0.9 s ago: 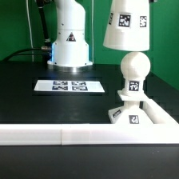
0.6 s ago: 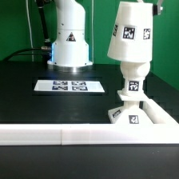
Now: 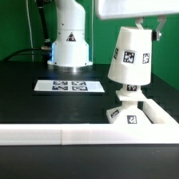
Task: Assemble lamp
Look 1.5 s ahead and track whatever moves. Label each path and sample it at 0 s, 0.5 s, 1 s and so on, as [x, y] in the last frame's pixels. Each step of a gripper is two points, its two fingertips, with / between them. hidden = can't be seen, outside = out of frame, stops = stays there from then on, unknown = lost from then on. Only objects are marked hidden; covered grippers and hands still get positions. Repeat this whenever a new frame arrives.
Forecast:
white lamp shade: [132, 57] [127, 70] [116, 75] [112, 76]
white lamp base: [130, 113] [125, 113] [114, 113] [110, 113]
gripper: [150, 39]/[152, 39] [148, 55]/[150, 55] [127, 51]/[149, 50] [121, 43]/[157, 44]

